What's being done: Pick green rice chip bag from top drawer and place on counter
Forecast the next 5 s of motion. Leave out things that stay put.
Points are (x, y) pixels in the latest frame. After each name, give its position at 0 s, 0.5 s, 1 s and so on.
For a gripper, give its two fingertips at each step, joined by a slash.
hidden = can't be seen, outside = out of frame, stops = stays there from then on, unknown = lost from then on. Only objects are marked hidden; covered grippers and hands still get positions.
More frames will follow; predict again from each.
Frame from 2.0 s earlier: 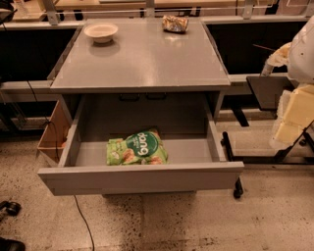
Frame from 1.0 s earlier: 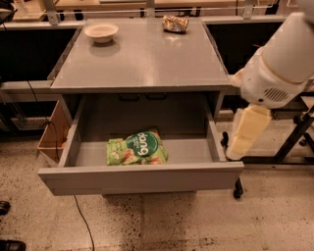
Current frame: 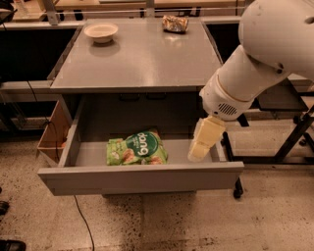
green rice chip bag: (138, 150) (138, 150) (138, 150) (138, 150) (138, 150) (138, 150) (138, 150) (139, 150) (139, 150) (143, 144) (147, 137)
robot gripper with yellow fingers: (194, 159)/(192, 151) (178, 157)/(177, 149) (158, 154)/(158, 146) (146, 152)/(147, 143) (138, 152)/(139, 143) (130, 154)/(132, 145) (127, 156)/(129, 147) (130, 155)/(132, 148) (133, 154)/(134, 150) (139, 145)/(140, 141) (145, 136)/(146, 132)

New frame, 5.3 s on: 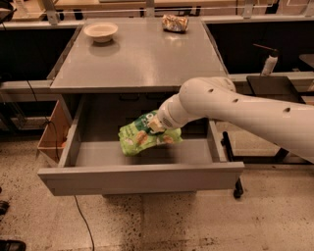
green rice chip bag: (149, 132) (162, 125) (176, 119) (181, 105) (179, 89) (166, 79) (156, 72) (158, 66) (157, 66) (155, 71) (149, 75)
robot gripper with yellow fingers: (150, 130)/(150, 126) (163, 122)/(163, 119) (177, 114)/(176, 111) (181, 99)/(180, 95) (178, 82)/(177, 79) (166, 70)/(165, 67) (158, 64)/(157, 60) (160, 59)/(159, 55) (159, 60)/(158, 56) (157, 67)/(157, 62) (153, 74)/(152, 65)

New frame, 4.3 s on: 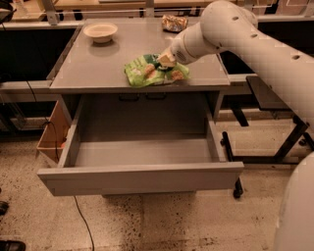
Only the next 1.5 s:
green rice chip bag: (156, 70) (151, 74) (148, 77) (145, 79)
robot gripper with yellow fingers: (159, 64)/(158, 61) (154, 71)/(154, 64) (155, 76)/(154, 67) (160, 80)/(157, 70)

